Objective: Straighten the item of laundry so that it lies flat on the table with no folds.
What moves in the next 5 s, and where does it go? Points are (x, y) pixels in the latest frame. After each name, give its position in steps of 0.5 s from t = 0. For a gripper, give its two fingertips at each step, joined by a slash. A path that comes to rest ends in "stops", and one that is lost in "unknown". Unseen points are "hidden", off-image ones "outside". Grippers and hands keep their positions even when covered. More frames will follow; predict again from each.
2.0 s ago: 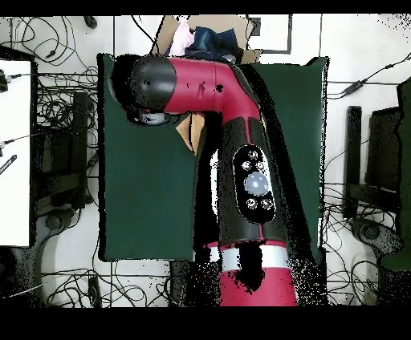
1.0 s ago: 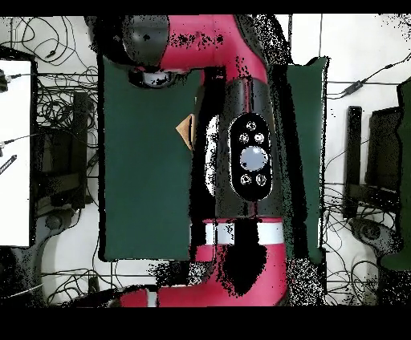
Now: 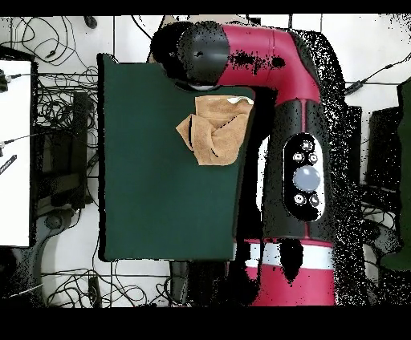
gripper: (195, 55)/(213, 55) (192, 55)/(209, 54) (188, 57)/(205, 56) (176, 57)/(192, 54) (168, 51)/(184, 47) (188, 49)/(203, 46) (202, 67)/(216, 65) (198, 90)/(211, 88) (189, 108)/(202, 106) (186, 117)/(198, 115) (183, 117)/(194, 115)

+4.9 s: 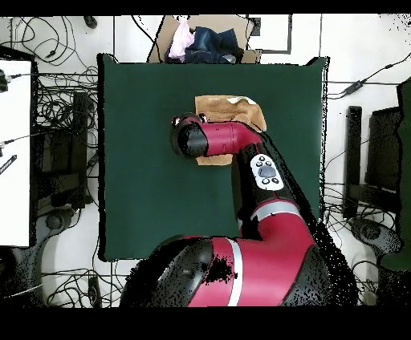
tan towel: (220, 128) (220, 128) (220, 128) (220, 128) (219, 129) (217, 132) (215, 136) (213, 142) (212, 146) (214, 151) (214, 159)
gripper: (184, 117)/(196, 115) (182, 115)/(193, 113) (186, 114)/(189, 114) (188, 114)/(188, 114) (186, 117)/(186, 117) (183, 128)/(183, 128) (184, 146)/(184, 146) (181, 158)/(181, 158) (180, 163)/(180, 163) (192, 169)/(192, 169) (195, 183)/(195, 183)

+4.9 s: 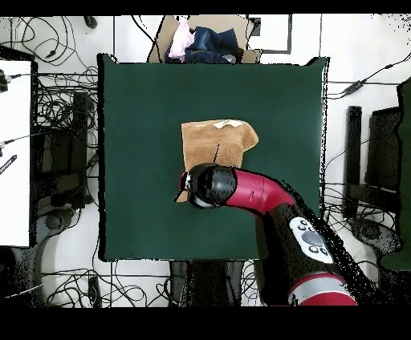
tan towel: (214, 158) (212, 167) (209, 174) (204, 179) (205, 182) (206, 187) stops
gripper: (195, 183)/(195, 183) (190, 193)/(190, 193) (182, 199)/(182, 199) (171, 202)/(171, 202) (174, 202)/(175, 202) (166, 201)/(179, 202) (166, 187)/(179, 188) (171, 163)/(183, 165) (170, 149)/(181, 151) (166, 148)/(178, 149) (165, 138)/(177, 140)

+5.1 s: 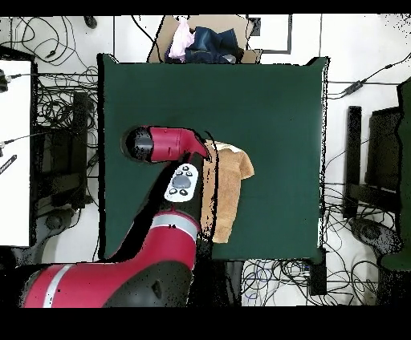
gripper: (165, 136)/(177, 137) (173, 131)/(185, 133) (180, 128)/(192, 130) (190, 127)/(201, 130) (193, 125)/(204, 128) (192, 126)/(203, 130) (189, 130)/(200, 134) (184, 138)/(195, 142) (181, 138)/(192, 142) (177, 138)/(188, 141) (168, 141)/(179, 144)

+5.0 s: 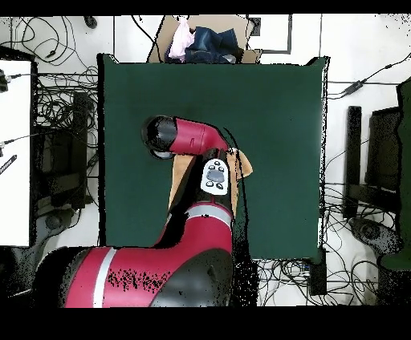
gripper: (168, 140)/(179, 144) (166, 139)/(177, 143) (165, 135)/(177, 138) (155, 139)/(167, 143) (142, 151)/(151, 160) (147, 164)/(153, 175) (158, 159)/(164, 170) (174, 155)/(180, 165) (190, 149)/(195, 160) (189, 147)/(195, 158) (190, 145)/(196, 156)

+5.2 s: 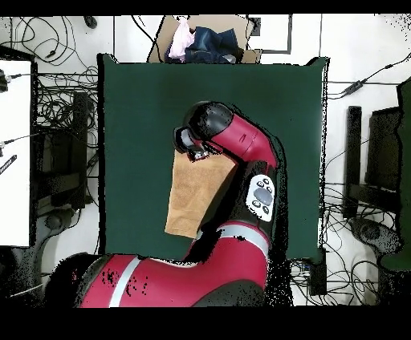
gripper: (189, 145)/(194, 157) (186, 149)/(190, 161) (192, 151)/(196, 163) (206, 161)/(210, 172) (215, 164)/(218, 175) (216, 151)/(221, 163) (209, 127)/(215, 138) (205, 117)/(211, 129) (218, 114)/(223, 126) (226, 123)/(231, 134) (223, 134)/(227, 146)

